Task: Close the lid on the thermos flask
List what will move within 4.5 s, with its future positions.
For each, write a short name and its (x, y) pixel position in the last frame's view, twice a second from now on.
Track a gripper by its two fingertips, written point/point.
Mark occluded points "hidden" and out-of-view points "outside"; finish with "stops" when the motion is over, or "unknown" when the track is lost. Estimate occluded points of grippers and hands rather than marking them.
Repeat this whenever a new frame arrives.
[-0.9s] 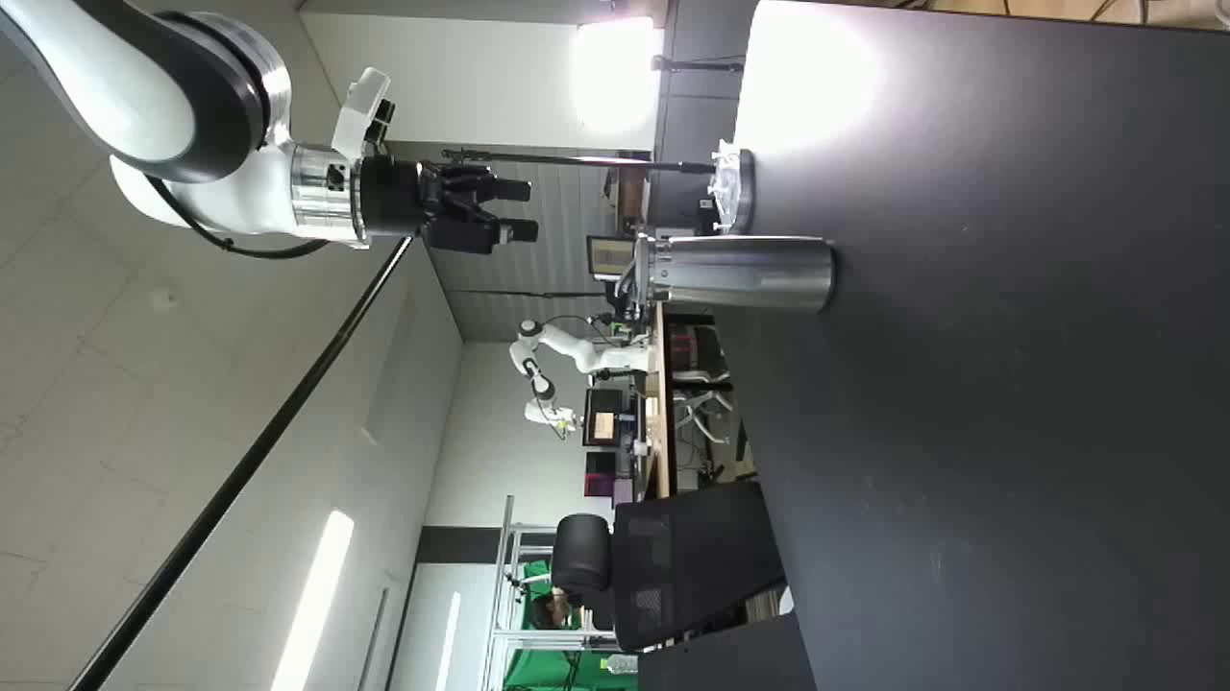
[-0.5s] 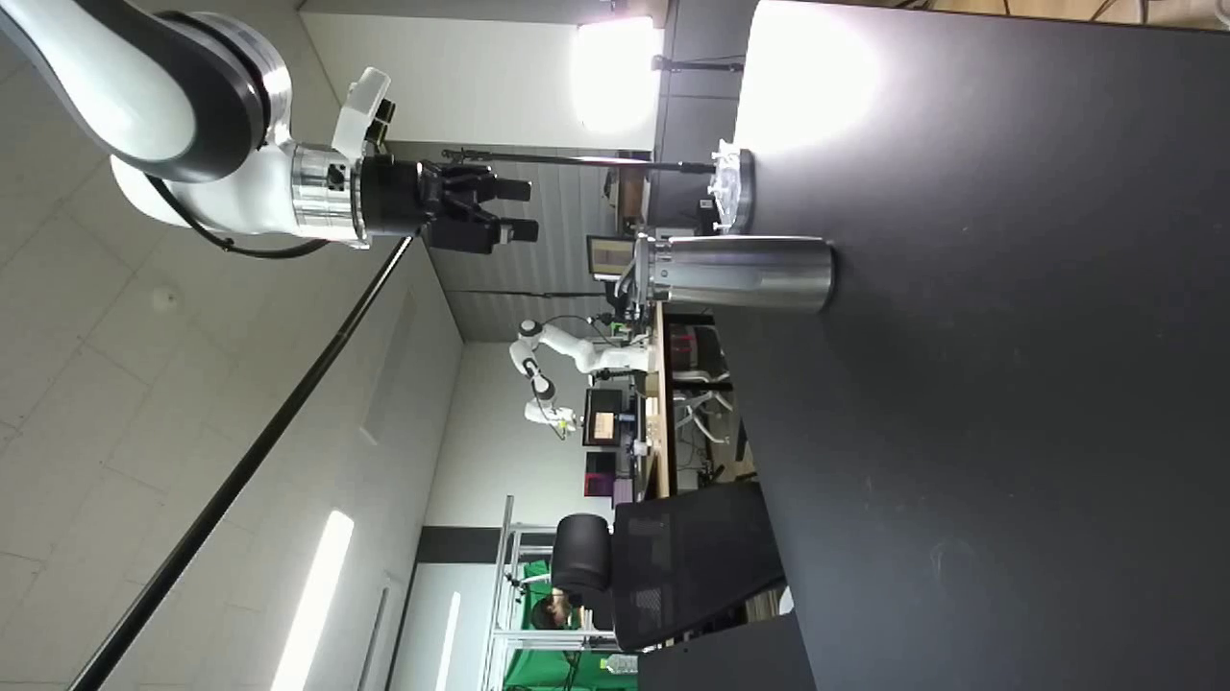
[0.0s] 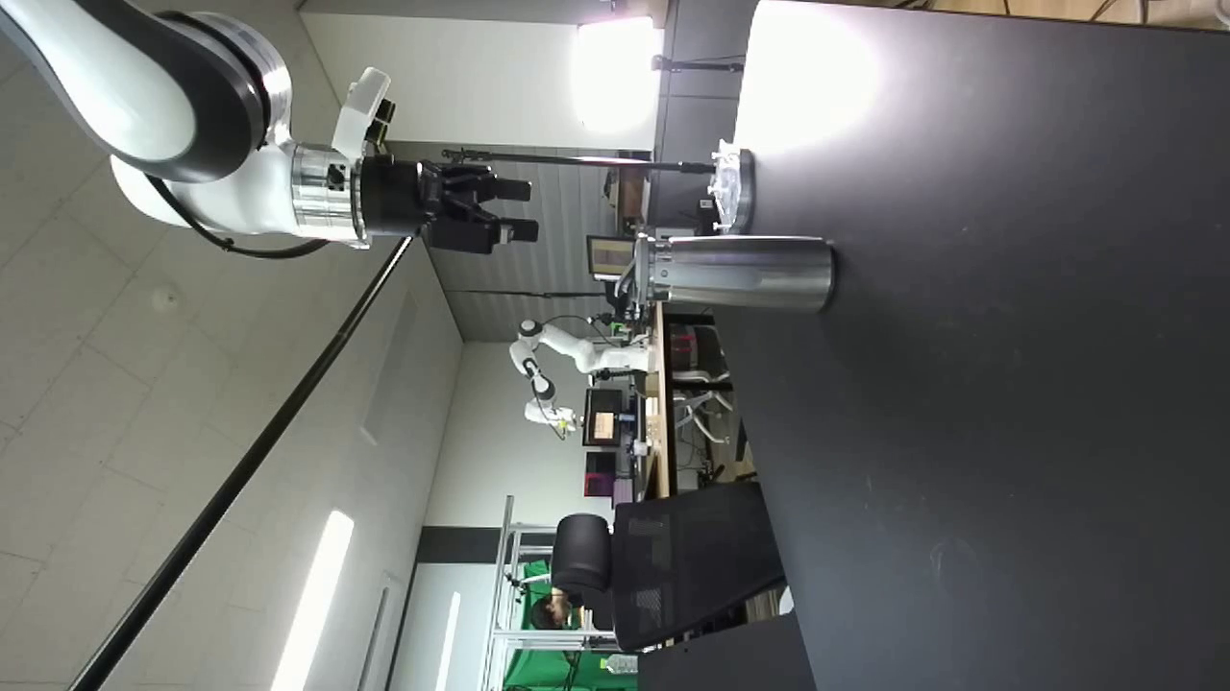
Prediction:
black robot gripper: (530, 190)/(538, 230) (538, 188)/(545, 229) (564, 222)/(568, 249) (592, 258)/(592, 271) (615, 280)/(611, 286) (628, 287)/(624, 295) (633, 290)/(630, 299) (631, 290)/(627, 298) (591, 272)/(589, 283) (561, 244)/(563, 267)

